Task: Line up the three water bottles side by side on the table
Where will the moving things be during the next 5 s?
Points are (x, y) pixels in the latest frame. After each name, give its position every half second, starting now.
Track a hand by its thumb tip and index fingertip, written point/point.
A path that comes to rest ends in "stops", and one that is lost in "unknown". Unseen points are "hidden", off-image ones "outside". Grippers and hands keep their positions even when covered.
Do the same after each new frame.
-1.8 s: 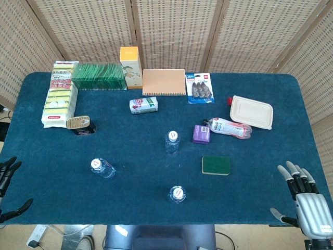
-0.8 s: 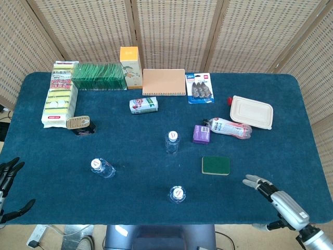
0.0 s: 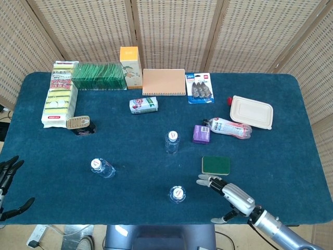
clear water bottle with white cap: (177, 194) (177, 194) (179, 195) (179, 189) (179, 166) (183, 154) (189, 157) (192, 162) stops
clear water bottle with white cap: (172, 142) (172, 142) (172, 142) (172, 142) (173, 141) (175, 138) (176, 140) (177, 136) (177, 140) stops
left robot hand: (34, 198)/(24, 160) (33, 197)/(22, 159) (32, 197)/(21, 160) (32, 198)/(21, 161) (31, 199)/(20, 161) (29, 200)/(17, 161) (30, 200)/(18, 162) (31, 200)/(19, 162) (33, 198)/(22, 159) (42, 187)/(34, 147) (71, 173)/(72, 131)
right robot hand: (211, 220)/(197, 181) (186, 214)/(173, 176) (178, 209)/(172, 185) (172, 199)/(171, 184) (170, 174)/(171, 160) (174, 162)/(176, 149) (181, 165)/(182, 146) (193, 173)/(193, 134) (213, 183)/(214, 141) (248, 207)/(252, 164) (254, 211)/(260, 167)

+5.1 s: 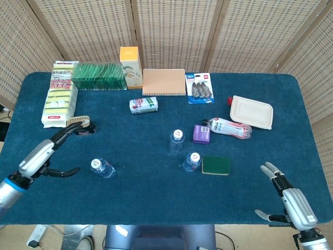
clear water bottle with white cap: (177, 141) (177, 141) (177, 141) (177, 141) (177, 140) (173, 138) (162, 146) (161, 158) (164, 160) stops
left robot hand: (80, 169)/(83, 127) (139, 150)/(147, 113) (160, 148)/(170, 115) (174, 149)/(184, 118) (180, 145)/(187, 124) (177, 143)/(183, 131) (165, 150)/(172, 140) (163, 163)/(172, 154) (166, 166)/(175, 155) (166, 168)/(178, 145) (162, 170)/(176, 144)
right robot hand: (255, 211)/(261, 167) (257, 208)/(264, 164) (258, 207)/(265, 163) (260, 207)/(266, 162) (263, 206)/(271, 161) (264, 206)/(273, 161) (261, 208)/(269, 162) stops

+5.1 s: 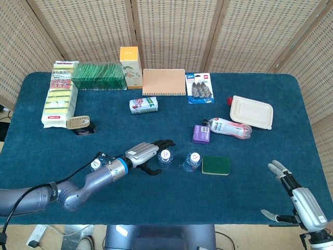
clear water bottle with white cap: (103, 168) (103, 168) (103, 168) (103, 168) (103, 168) (104, 168) (107, 163) (120, 154) (140, 150) (143, 151) (145, 152)
left robot hand: (161, 170)/(175, 144) (160, 167)/(174, 139) (137, 160)/(149, 126) (90, 169)/(98, 127) (72, 186)/(76, 146) (96, 182)/(101, 148) (111, 170)/(116, 150) (124, 160)/(129, 148) (143, 156)/(149, 144) (147, 157)/(152, 145) (149, 157)/(153, 145)
right robot hand: (261, 210)/(268, 165) (262, 211)/(268, 165) (260, 213)/(265, 167) (255, 216)/(258, 171) (251, 219)/(252, 173) (255, 218)/(258, 171) (259, 217)/(264, 169) stops

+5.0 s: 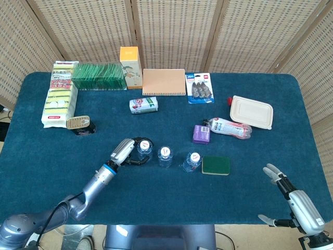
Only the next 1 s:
left robot hand: (149, 157)/(153, 145) (149, 160)/(153, 133) (145, 162)/(147, 131)

